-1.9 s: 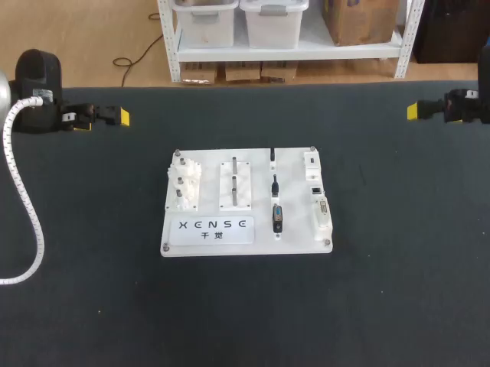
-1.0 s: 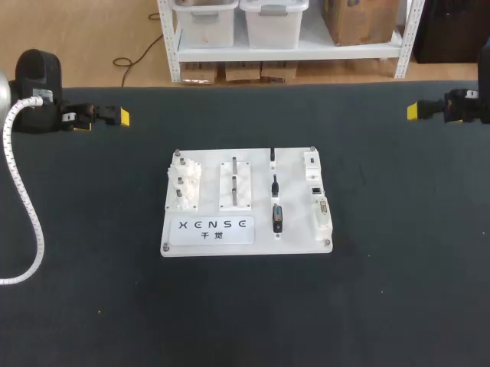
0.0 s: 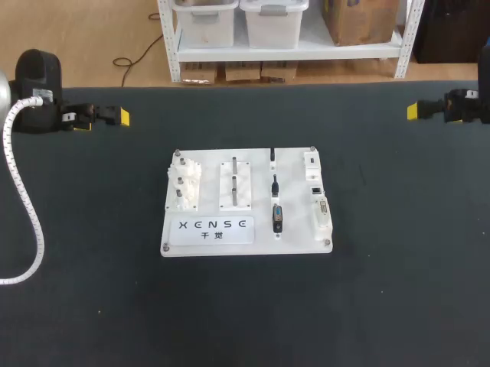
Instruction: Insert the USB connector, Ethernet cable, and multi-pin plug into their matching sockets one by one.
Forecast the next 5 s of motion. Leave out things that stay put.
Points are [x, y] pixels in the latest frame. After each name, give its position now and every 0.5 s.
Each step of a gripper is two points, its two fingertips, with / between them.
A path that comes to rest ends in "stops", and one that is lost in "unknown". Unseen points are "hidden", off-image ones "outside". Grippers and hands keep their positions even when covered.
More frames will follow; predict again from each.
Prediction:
robot's right gripper: [410, 115]/[444, 117] [410, 115]/[444, 117] [410, 115]/[444, 117] [355, 95]/[393, 92] [287, 132]/[331, 124] [270, 149]/[314, 141] [267, 152]/[312, 146] [261, 157]/[299, 155] [267, 155]/[287, 154] [271, 156]/[282, 156] [272, 156]/[276, 156]

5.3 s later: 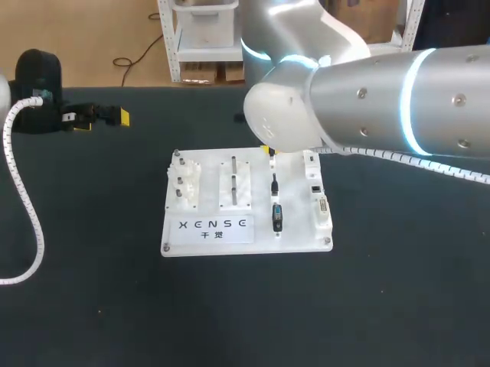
small black USB connector: [272, 150] [295, 144] [309, 148] [312, 153] [312, 156] hidden hidden hidden hidden hidden hidden
black Ethernet plug: [274, 185] [275, 186] [275, 186] [275, 186] [276, 186] [276, 186] [276, 186] [275, 186] [278, 181] [281, 175] [290, 171]
robot's right gripper: [271, 151]/[275, 151] [288, 137]/[292, 137] [310, 150]/[315, 150] [313, 153]/[317, 153] [313, 157]/[317, 157] [311, 157]/[318, 157] [282, 148]/[319, 144] [262, 187]/[307, 180] [270, 192]/[294, 190] [274, 188]/[281, 188] [287, 174]/[294, 174]

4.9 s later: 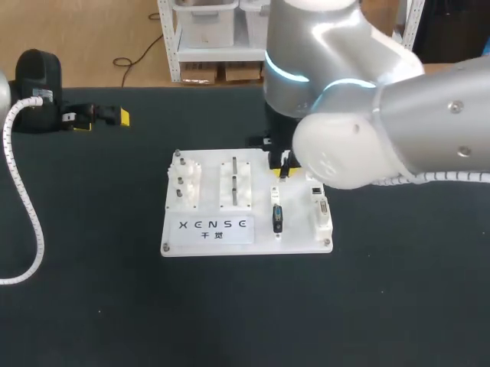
black Ethernet plug: [284, 170] [312, 176] [321, 179] [318, 182] [317, 183] [316, 184] [316, 184] hidden hidden hidden hidden
robot's right gripper: [280, 175]/[287, 175] [310, 180]/[316, 180] [319, 183]/[326, 183] [316, 185]/[323, 185] [317, 190]/[324, 189] [308, 182]/[332, 180] [280, 180]/[328, 174] [264, 203]/[312, 197] [264, 201]/[312, 195] [264, 212]/[312, 209] [270, 218]/[304, 218]

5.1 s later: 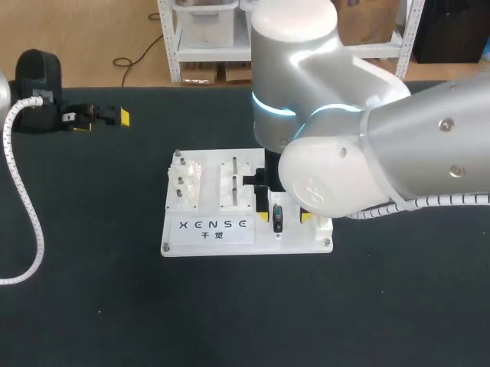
black and blue multi-pin plug: [277, 219] [277, 219] [275, 213] [297, 200] [311, 197] [321, 199] [324, 198] [326, 200] stops
robot's right gripper: [271, 219]/[303, 220] [272, 218]/[292, 217] [274, 217]/[283, 216] [290, 199]/[299, 199] [321, 197]/[330, 196] [321, 198]/[330, 197] [322, 198]/[331, 198] [325, 200]/[333, 199] [322, 199]/[331, 198] [323, 200]/[332, 200] [323, 203]/[332, 202]

